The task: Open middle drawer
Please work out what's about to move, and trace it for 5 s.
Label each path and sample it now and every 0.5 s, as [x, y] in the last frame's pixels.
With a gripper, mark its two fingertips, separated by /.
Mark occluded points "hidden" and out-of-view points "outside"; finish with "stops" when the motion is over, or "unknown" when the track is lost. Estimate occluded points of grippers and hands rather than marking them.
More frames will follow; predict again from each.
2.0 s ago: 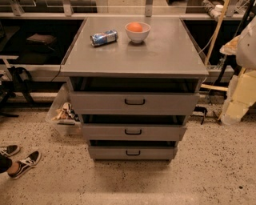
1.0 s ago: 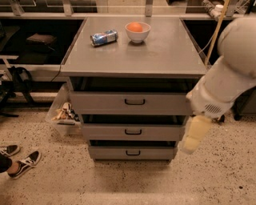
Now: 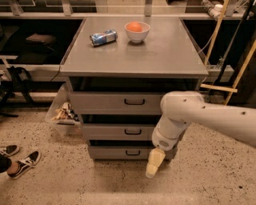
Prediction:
robot gripper: [149, 176]/[155, 132] [139, 184]/[146, 144] [145, 184]/[154, 143] [155, 178]/[171, 137] [168, 173]/[198, 128] [167, 146]/[206, 98] [160, 132]/[195, 82] [162, 134]/[194, 83] [164, 135]/[188, 80] [164, 135]/[187, 81] [166, 136]/[187, 83]

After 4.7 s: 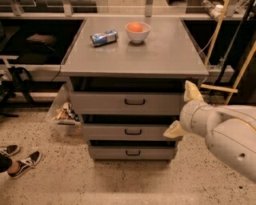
robot gripper: [164, 135]/[187, 81] [166, 136]/[187, 84] [169, 136]/[187, 86] [172, 145]/[188, 98] [172, 150]/[186, 106] [170, 155]/[182, 116] [168, 158]/[179, 121] [164, 159]/[174, 123] [155, 157]/[162, 124] [154, 154]/[161, 122] [150, 143]/[159, 118]

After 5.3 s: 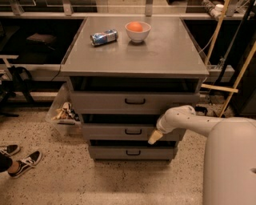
robot gripper: [150, 143]/[159, 118] [149, 143]/[159, 119] [149, 143]/[159, 119] [151, 139]/[157, 123] [153, 133]/[155, 127] [153, 133]/[155, 127] [153, 133]/[155, 127] [153, 134]/[156, 127] [153, 134]/[156, 128] [153, 135]/[157, 128] [154, 137]/[157, 129]

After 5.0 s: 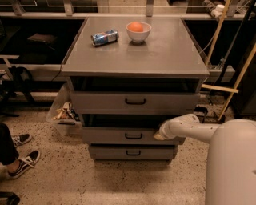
robot gripper: [154, 137]/[157, 129] [154, 137]/[157, 129] [154, 138]/[158, 129] [154, 139]/[158, 130] [154, 139]/[158, 130] [154, 140]/[158, 130] [154, 141]/[158, 131] [154, 142]/[159, 132] stops

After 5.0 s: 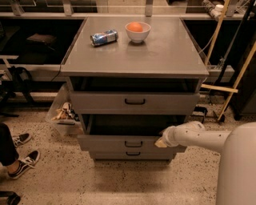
gray drawer with black handle: [133, 133] [133, 134] [133, 134] [133, 135] [133, 136] [133, 137] [133, 137] [133, 138] stops
robot gripper: [155, 144]/[160, 134] [155, 145]/[160, 135] [156, 146]/[160, 136] [156, 148]/[161, 138] [156, 149]/[161, 140] [157, 151]/[161, 142] [157, 151]/[161, 142] [158, 153]/[162, 144] [158, 155]/[162, 145] stops

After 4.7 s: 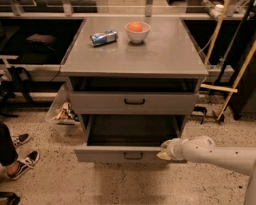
gray drawer with black handle: [132, 139] [133, 140] [133, 140] [133, 141] [133, 142] [133, 142] [133, 143] [133, 144] stops
robot gripper: [157, 155]/[161, 146] [158, 157]/[162, 147] [158, 158]/[162, 149] [159, 160]/[163, 150] [159, 161]/[163, 151] [159, 163]/[163, 153] [159, 164]/[163, 154] [160, 165]/[164, 155] [160, 166]/[164, 156] [160, 167]/[164, 157] [160, 168]/[164, 158]

